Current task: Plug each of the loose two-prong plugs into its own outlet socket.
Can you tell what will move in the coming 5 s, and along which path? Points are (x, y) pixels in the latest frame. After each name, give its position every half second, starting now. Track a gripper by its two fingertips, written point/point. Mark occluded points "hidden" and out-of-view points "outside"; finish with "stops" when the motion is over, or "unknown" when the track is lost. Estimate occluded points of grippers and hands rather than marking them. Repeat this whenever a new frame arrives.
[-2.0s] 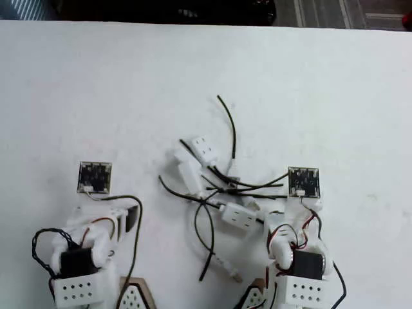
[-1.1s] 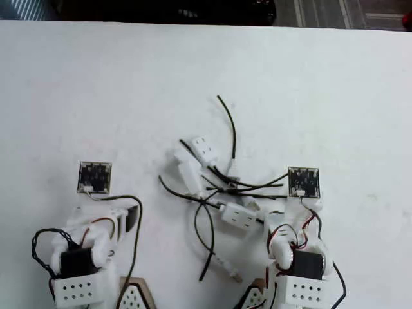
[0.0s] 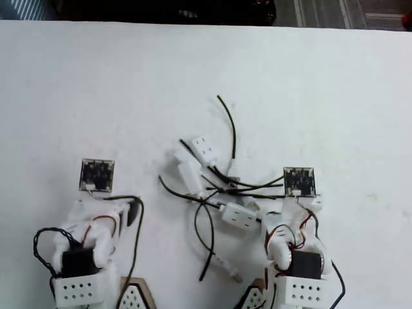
white outlet socket with black cord: (191, 177) (191, 177) (191, 177) (191, 177) (191, 177) (195, 178) (198, 179) (201, 180) (201, 180) (201, 181) (205, 178)
left gripper: (120, 225)/(128, 226) (110, 223)/(117, 223) stops
right gripper: (274, 216)/(281, 216) (278, 195)/(286, 191) (248, 195)/(256, 191) (220, 214)/(234, 212) (210, 246)/(228, 230) (211, 246)/(229, 231) (211, 246)/(229, 232) (211, 248)/(229, 235) (210, 256)/(228, 245) (208, 265)/(226, 255) (216, 262)/(227, 254)

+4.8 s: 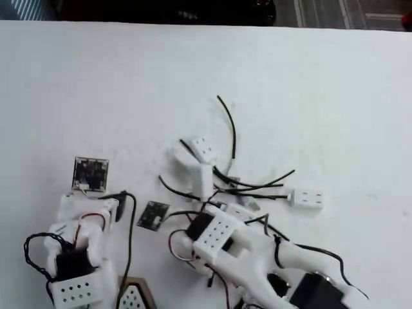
white outlet socket with black cord: (203, 180) (208, 174) hidden hidden hidden (235, 153) stops
right gripper: (210, 268)/(223, 260) (224, 251)/(232, 245) (265, 212)/(272, 207) (289, 214)/(297, 209) (313, 216)/(321, 212) (331, 217)/(340, 213) (328, 215)/(337, 212) (332, 218)/(341, 214) (330, 220)/(339, 216) (329, 220)/(338, 216) (326, 220)/(335, 216)

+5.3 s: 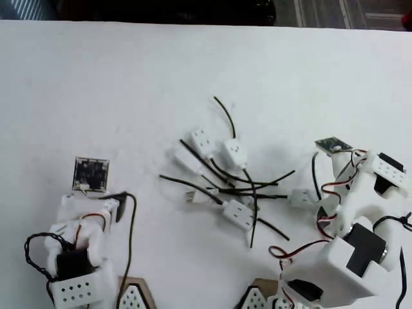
white plug with curved black cord: hidden hidden (315, 228) (312, 229) (306, 235) (301, 237) hidden hidden hidden hidden hidden
left gripper: (110, 222)/(117, 221) (110, 222)/(117, 221) (110, 222)/(117, 221) (110, 222)/(117, 221) (110, 222)/(117, 221) (110, 222)/(117, 221) (112, 201)/(130, 204) (114, 175)/(147, 182) (125, 156)/(164, 168) (144, 153)/(180, 172) (153, 158)/(186, 182)
right gripper: (323, 220)/(332, 216) (317, 226)/(326, 221) (311, 231)/(320, 226) (308, 234)/(317, 228) (301, 239)/(310, 233) (296, 242)/(306, 235) (282, 221)/(291, 215) (266, 195)/(274, 191) (232, 180)/(240, 176) (191, 185)/(199, 180) (184, 190)/(192, 185)

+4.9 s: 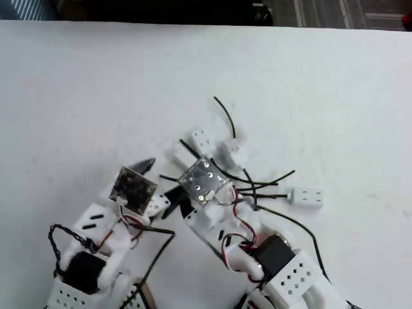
white plug with curved black cord: hidden hidden (257, 156) (265, 151) stops
white outlet socket with black cord: (188, 161) (188, 161) (188, 161) (188, 161) (188, 161) (188, 161) hidden hidden hidden (148, 158) (153, 154)
white outlet socket with black cord: hidden hidden (239, 214) (239, 214) (239, 214) (238, 216) (234, 221) (230, 227) (231, 233) stops
white plug with black cord: hidden (200, 196) (200, 196) (200, 196) (200, 196) (197, 198) (179, 206) (161, 214) stops
white plug with black cord: hidden hidden (206, 198) (206, 198) (206, 198) (205, 199) (199, 209) (194, 218) stops
left gripper: (155, 158)/(187, 184) (144, 158)/(180, 176) (132, 162)/(171, 171) (163, 163)/(207, 169) (178, 161)/(216, 165) (178, 163)/(211, 167) (164, 152)/(185, 156) (151, 142)/(160, 145) (164, 165)/(173, 171) (149, 157)/(178, 173) (128, 147)/(156, 158)
right gripper: (180, 193)/(187, 188) (202, 179)/(210, 174) (245, 147)/(253, 147) (254, 141)/(263, 142) stops

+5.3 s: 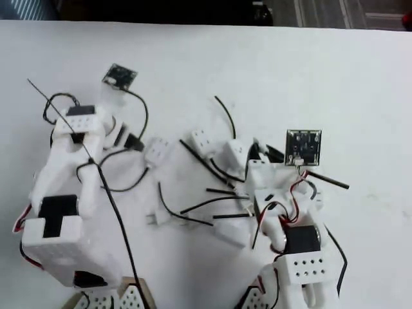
white outlet socket with black cord: (156, 152) (157, 152) (164, 159) (172, 168) (179, 175) stops
left gripper: (116, 140)/(143, 150) (133, 144)/(158, 157) (146, 153)/(169, 169) (158, 164)/(179, 182) (167, 172)/(187, 192) (163, 169)/(186, 189) (123, 168)/(151, 174) (100, 168)/(129, 166) stops
right gripper: (255, 142)/(264, 144) (255, 142)/(264, 144) (255, 142)/(264, 144) (255, 142)/(264, 144) (255, 142)/(264, 144) (255, 142)/(264, 144) (217, 156)/(226, 155) (191, 169)/(200, 166) stops

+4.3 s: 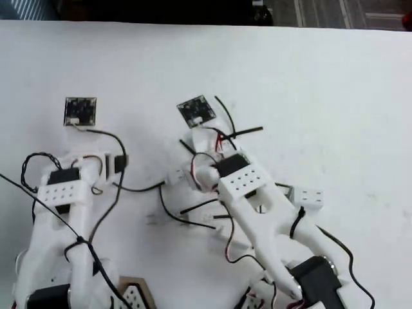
white outlet socket with black cord: (180, 176) (180, 176) (180, 176) (181, 176) (181, 176) (182, 171) (192, 139) (229, 91) (262, 77) (263, 91) (263, 91)
right gripper: (193, 171)/(202, 167) (192, 170)/(201, 166) (191, 169)/(200, 165) (189, 170)/(198, 166) (187, 171)/(196, 167) (188, 166)/(197, 162) (200, 133)/(209, 129) (238, 87)/(247, 85) (267, 74)/(280, 73) (252, 90)/(281, 86) (214, 117)/(243, 108)

